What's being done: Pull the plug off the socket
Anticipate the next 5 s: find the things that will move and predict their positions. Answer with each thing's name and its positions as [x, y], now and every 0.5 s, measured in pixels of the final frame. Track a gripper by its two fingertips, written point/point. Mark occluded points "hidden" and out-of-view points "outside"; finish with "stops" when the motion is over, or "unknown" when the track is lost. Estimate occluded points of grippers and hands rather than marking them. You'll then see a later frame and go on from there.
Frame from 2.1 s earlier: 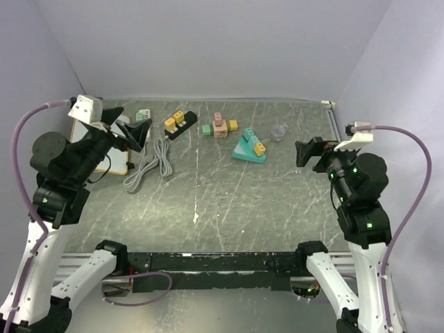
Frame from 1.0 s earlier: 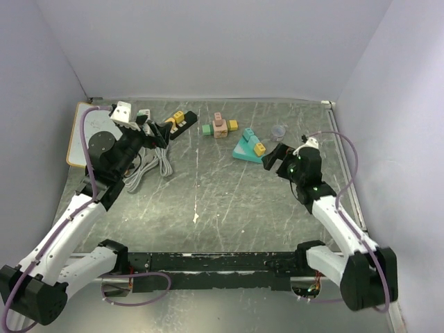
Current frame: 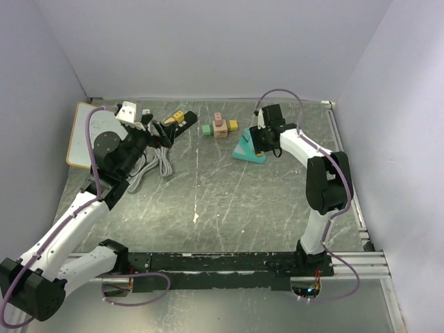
teal triangular socket: [248, 151] [246, 151] [233, 180] [222, 191] [218, 193] [217, 193] stops
yellow plug: [259, 149] [257, 151] [245, 181] [234, 191] [230, 193] [229, 193] [229, 193] [229, 192] hidden [227, 193] [232, 186]
light teal plug: hidden hidden [240, 173] [230, 181] [225, 183] [225, 183] [225, 183] [225, 182] [223, 182] stops
darker teal plug: [248, 134] [248, 135] [237, 162] [226, 172] [222, 173] [221, 173] [221, 173] [220, 173] [219, 173] stops
robot's left gripper: [153, 114]/[176, 121] [155, 116]/[178, 122] [186, 137]/[205, 141] [187, 197]/[201, 194] [194, 199]/[207, 194] [200, 196]/[211, 192] [202, 193]/[209, 191] [201, 191]/[208, 189] [200, 192]/[207, 190] stops
robot's right gripper: [256, 151]/[267, 149] [254, 152]/[259, 151] [242, 182]/[248, 181] [232, 192]/[237, 192] [228, 194]/[233, 193] [227, 194]/[232, 194] [227, 194]/[232, 193] [227, 193]/[232, 193] [224, 193]/[230, 192] [225, 192]/[231, 192] [230, 187]/[235, 187]

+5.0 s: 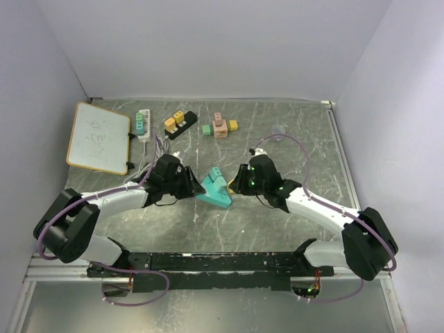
teal triangular socket: [214, 192] [214, 194] [214, 197] [214, 200] [214, 203] [213, 203] [213, 204] [213, 204] [211, 205] stops
yellow plug: [232, 186] [253, 177] [280, 167] [282, 158] [290, 160] hidden [290, 160] stops
light teal plug: [220, 182] [220, 185] [221, 188] [221, 191] [221, 193] [221, 194] [220, 194] [220, 194] hidden hidden hidden
darker teal plug: [216, 173] [216, 175] [217, 178] [218, 182] [217, 183] [216, 184] [216, 184] [216, 185] [212, 185] [210, 186] [209, 186]
robot's left gripper: [197, 194]/[204, 191] [196, 195]/[204, 192] [198, 198]/[205, 196] [198, 201]/[205, 199] [197, 202]/[204, 200] [196, 203]/[203, 201] [197, 203]/[204, 202] [197, 204]/[204, 202] [189, 206]/[203, 204] [193, 202]/[208, 201] [195, 203]/[209, 200]
robot's right gripper: [231, 186]/[236, 187] [250, 170]/[256, 171] [279, 166]/[284, 168] [279, 155]/[283, 158] [293, 154]/[305, 161] [242, 177]/[255, 178] [217, 191]/[229, 189] [215, 195]/[222, 194] [213, 196]/[220, 195] stops

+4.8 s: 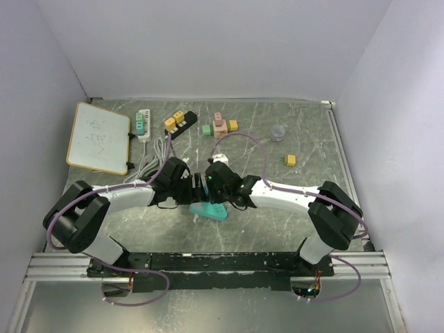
robot's right gripper: [210, 196]/[217, 194] [212, 193]/[219, 191] [229, 174]/[236, 174] [266, 160]/[271, 162] [261, 149]/[266, 152] [268, 147]/[282, 153] [225, 176]/[239, 175] [210, 191]/[225, 187] [200, 186]/[213, 182] [201, 190]/[206, 187] [203, 187]/[209, 185]

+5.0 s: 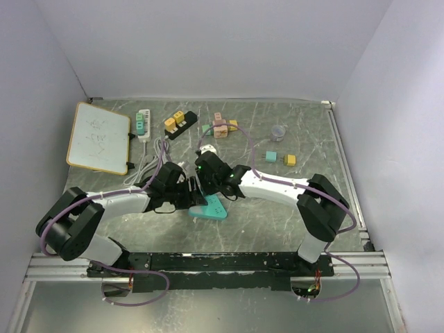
teal triangular socket: [207, 207] [212, 205] [211, 206] [206, 207] [202, 208] [201, 208] [201, 208] [201, 208] [198, 209] [154, 217] [146, 218]
darker teal plug: hidden hidden [203, 180] hidden [268, 171] [258, 162] [250, 153] [253, 153] [253, 153] [253, 153] hidden
robot's left gripper: [193, 207]/[205, 204] [197, 206]/[208, 204] [196, 209]/[206, 205] [193, 206]/[204, 202] [177, 201]/[194, 199] [179, 200]/[196, 200] [181, 200]/[198, 200] [183, 198]/[200, 199] [180, 187]/[197, 187] [170, 180]/[188, 180] [165, 181]/[183, 179]
robot's right gripper: [203, 188]/[209, 185] [208, 187]/[215, 184] [204, 186]/[210, 183] [233, 164]/[240, 163] [268, 168]/[273, 170] [252, 158]/[256, 161] [247, 148]/[254, 152] [247, 143]/[262, 146] [208, 203]/[220, 202] [162, 210]/[170, 210] [173, 192]/[184, 191]

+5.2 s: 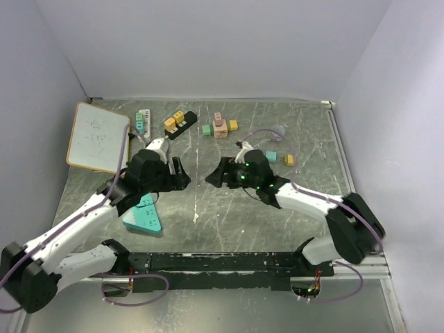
pink cube socket: [220, 129] [220, 129] [220, 129] [220, 129] [208, 148] [203, 174] [203, 190] [204, 191] [204, 192] hidden hidden
pink plug: [218, 119] [218, 119] [218, 119] hidden hidden hidden [200, 182] [200, 181] hidden hidden hidden
green plug: [207, 130] [207, 130] [207, 130] [207, 130] [194, 149] hidden hidden hidden hidden hidden hidden
yellow plug: [232, 125] [232, 125] [232, 125] [232, 124] [222, 143] [217, 171] [218, 190] [218, 193] [220, 195] [227, 199] [245, 191]
robot's left gripper: [170, 179]/[189, 178] [194, 146]/[209, 143] [205, 116]/[220, 114] [214, 125]/[224, 125] [206, 135]/[212, 136] [196, 178]/[202, 180] [197, 186]/[203, 189] [195, 191]/[213, 198] [194, 192]/[209, 196] [186, 186]/[200, 188] [187, 191]/[201, 194]
robot's right gripper: [207, 179]/[221, 178] [246, 172]/[264, 174] [247, 177]/[266, 179] [248, 179]/[266, 181] [244, 182]/[262, 184] [226, 189]/[238, 192] [213, 187]/[220, 192] [213, 190]/[215, 192] [213, 190]/[215, 192] [219, 203]/[221, 206] [245, 179]/[248, 181]

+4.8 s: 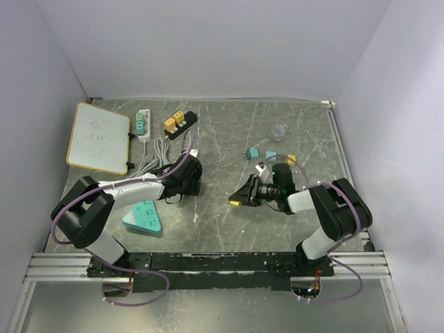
pink cube socket: hidden [200, 195] [203, 198] [202, 198] [201, 198] [199, 200] stops
pink plug: hidden hidden hidden [201, 187] [199, 191] [195, 194] [192, 198] hidden hidden [204, 196] [205, 196]
yellow plug: [236, 201] [255, 178] [251, 171] [249, 175] hidden hidden hidden [250, 175] stops
robot's left gripper: [185, 187]/[199, 189] [189, 196]/[202, 200] [190, 200]/[205, 205] [189, 195]/[209, 202] [165, 176]/[185, 176] [161, 196]/[180, 192] [163, 196]/[181, 192] [162, 196]/[181, 191] [167, 199]/[184, 194] [182, 202]/[195, 196] [187, 206]/[200, 201]
robot's right gripper: [230, 198]/[233, 200] [250, 177]/[254, 179] [245, 170]/[250, 172] [249, 165]/[262, 168] [213, 174]/[228, 166] [189, 190]/[203, 177] [189, 191]/[204, 178] [187, 201]/[201, 191] [192, 197]/[201, 192] [200, 194]/[209, 192] [198, 194]/[206, 193]

